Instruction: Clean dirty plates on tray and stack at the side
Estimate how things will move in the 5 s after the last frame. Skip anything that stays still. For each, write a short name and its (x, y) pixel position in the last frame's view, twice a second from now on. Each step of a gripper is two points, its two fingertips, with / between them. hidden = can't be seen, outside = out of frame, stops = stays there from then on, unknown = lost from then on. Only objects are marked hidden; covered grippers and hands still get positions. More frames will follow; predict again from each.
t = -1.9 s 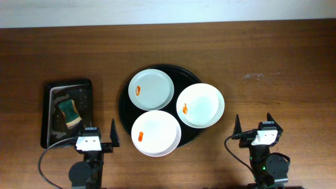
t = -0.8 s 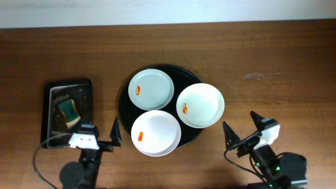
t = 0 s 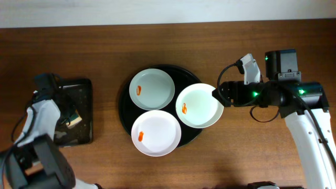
green and yellow sponge: (70, 114) (71, 114) (74, 116) (73, 116) hidden hidden (74, 121) stops
robot's left gripper: (65, 113)/(65, 113) (58, 111)/(63, 106) (69, 121)/(70, 120) (71, 117)/(71, 117) (67, 127)/(80, 116) (58, 124)/(75, 110) (58, 116)/(69, 108) (65, 110)/(65, 110) (62, 125)/(76, 115) (56, 125)/(77, 110) (71, 116)/(71, 116)

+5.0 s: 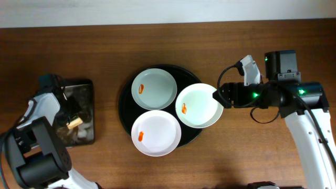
green and yellow sponge: (73, 120) (79, 122) (76, 121) (77, 122) (77, 123) (77, 123) (76, 101) (149, 82) (149, 83) (150, 93) (148, 98)
grey plate: (154, 89) (154, 89) (155, 89) (155, 89) (155, 89) (155, 89) (155, 89) (155, 89) (155, 92) (156, 92) (164, 89)
pale green plate: (200, 106) (200, 106) (200, 106) (200, 106) (200, 106) (200, 106) (200, 106) (199, 106) (198, 109) (198, 110) (198, 114)
robot's left gripper: (71, 116)/(71, 116) (69, 125)/(78, 118) (63, 119)/(71, 112) (70, 121)/(73, 119) (67, 118)/(70, 116) (70, 118)/(70, 118) (71, 98)/(71, 98) (146, 76)/(146, 76) (148, 78)/(148, 78) (151, 91)/(151, 91) (137, 88)/(137, 88)
robot's right gripper: (214, 95)/(231, 95) (214, 95)/(231, 95) (214, 95)/(231, 95) (214, 95)/(231, 95) (214, 95)/(231, 95) (214, 95)/(231, 95) (210, 96)/(227, 95) (172, 87)/(181, 87) (175, 90)/(177, 90) (177, 89)/(177, 89) (178, 90)/(178, 90)

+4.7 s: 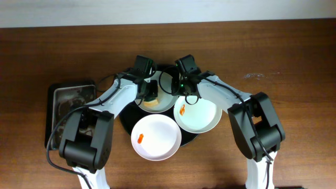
green and yellow sponge: (151, 100) (145, 97) (140, 95) (139, 94) (140, 94) (137, 93) (124, 98) (86, 125) (86, 123) (86, 121) (84, 119)
grey plate: (156, 92) (169, 87) (181, 83) (187, 70) (228, 66) (247, 78) (256, 91) stops
pale green plate: (198, 110) (198, 116) (198, 122) stops
pale pink plate: (156, 137) (153, 136) (150, 135) stops
robot's left gripper: (149, 92)/(149, 92) (131, 82)/(131, 82) (139, 86)/(140, 86) (138, 85)/(139, 86) (139, 86)/(140, 86) (139, 85)/(140, 85) (101, 83)/(101, 83) (69, 123)/(85, 116) (78, 122)/(90, 117) (82, 116)/(82, 116) (78, 113)/(80, 112)
robot's right gripper: (177, 89)/(177, 89) (182, 91)/(183, 91) (208, 66)/(208, 66) (196, 62)/(196, 62) (228, 66)/(228, 66) (272, 96)/(280, 103) (226, 85)/(240, 88) stops

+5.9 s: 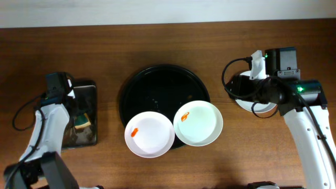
green and yellow sponge: (81, 121) (83, 120) (83, 119) (80, 114) (80, 114) (80, 114) (80, 114) (81, 113) (94, 105) (126, 90) (158, 76)
pale green plate: (198, 123) (198, 123) (198, 123) (197, 124) (193, 122) (184, 102) (182, 97) (182, 96) stops
pale pink plate: (150, 134) (150, 134) (150, 134) (149, 134) (144, 131) stops
robot's left gripper: (65, 113)/(83, 106) (82, 124)/(84, 123) (79, 112)/(79, 112) (75, 107)/(75, 107) (75, 107)/(75, 107) (75, 106)/(75, 106) (75, 106)/(75, 106) (75, 106)/(75, 106) (80, 108)/(80, 108) (72, 94)/(72, 94) (154, 74)/(154, 74)
robot's right gripper: (226, 87)/(240, 90) (226, 87)/(240, 90) (226, 89)/(240, 92) (212, 120)/(226, 122) (218, 120)/(218, 120) (204, 96)/(204, 96) (199, 104)/(203, 106) (201, 98)/(201, 98) (207, 97)/(207, 97) stops

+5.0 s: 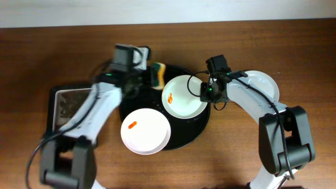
green and yellow sponge: (158, 76) (166, 89) (164, 94) (151, 89) (147, 89) (147, 89) (147, 89) (92, 109) (84, 123) stops
pale green plate: (185, 97) (185, 97) (189, 95) (197, 88) (201, 79) (201, 93) (260, 89) (256, 90) stops
pale pink plate: (145, 131) (145, 131) (145, 131) (145, 131) (145, 131) (145, 131) (145, 131) (145, 131) (145, 131) (148, 133) (151, 135)
robot's left gripper: (154, 74)/(154, 74) (177, 94)/(177, 94) (162, 84)/(162, 84) (148, 80)/(148, 80) (147, 80)/(147, 80) (147, 80)/(147, 80) (148, 81)/(148, 81) (81, 89)/(81, 89) (78, 120)/(81, 118) (75, 123)/(86, 117) (76, 123)/(87, 117)
robot's right gripper: (207, 97)/(207, 97) (207, 97)/(207, 97) (207, 98)/(207, 98) (214, 81)/(214, 81) (215, 75)/(215, 75) (216, 82)/(216, 82) (279, 101)/(281, 102) (191, 105)/(202, 104) (156, 145)/(171, 144) (176, 131)/(176, 131) (170, 131)/(178, 131)

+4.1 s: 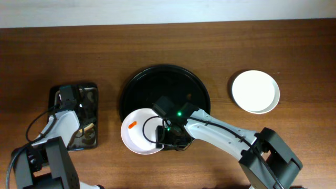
green and yellow sponge: (85, 125) (85, 125) (85, 125) (85, 125) (85, 125) (85, 122) (82, 119) (95, 111) (157, 95) (157, 110) (147, 104)
pale pink plate: (145, 131) (149, 134) (154, 128) (167, 101) (168, 107) (168, 108) (169, 108) (169, 107) (169, 107) (171, 106) (183, 101)
robot's left gripper: (75, 123)/(85, 118) (75, 123)/(86, 117) (76, 123)/(87, 117) (76, 123)/(87, 117) (76, 123)/(87, 117) (83, 120)/(83, 120) (77, 115)/(84, 113) (81, 109)/(81, 109) (159, 93)/(159, 93) (155, 105)/(155, 105) (134, 89)/(134, 89)
robot's right gripper: (156, 147)/(168, 148) (177, 119)/(178, 119) (170, 136)/(174, 136) (191, 105)/(191, 105) (186, 108)/(190, 108) (190, 108)/(191, 108) (190, 108)/(191, 109) stops

